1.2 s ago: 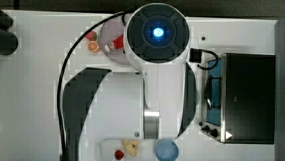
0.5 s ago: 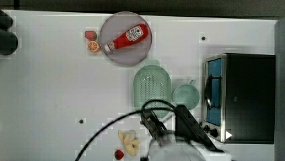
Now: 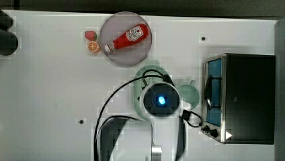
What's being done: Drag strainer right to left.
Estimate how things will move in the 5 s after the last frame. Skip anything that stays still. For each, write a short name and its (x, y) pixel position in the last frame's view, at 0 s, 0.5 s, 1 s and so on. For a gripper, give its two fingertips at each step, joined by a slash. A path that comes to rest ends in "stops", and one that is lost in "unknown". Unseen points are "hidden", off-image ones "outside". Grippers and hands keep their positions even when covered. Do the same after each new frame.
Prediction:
green oval strainer: (152, 91) (152, 91) (149, 92) (138, 96) (136, 97) (121, 99) (101, 99) (86, 98) (73, 98) (63, 97) (59, 95)
gripper: (159, 119)/(149, 97) (153, 110)/(147, 91) (141, 103)/(139, 85) (134, 109)/(131, 92) (126, 108)/(125, 90) (106, 108)/(106, 89) (89, 107)/(89, 89) (72, 109)/(72, 91) (60, 107)/(60, 89) (52, 105)/(53, 87) (54, 106)/(54, 88)

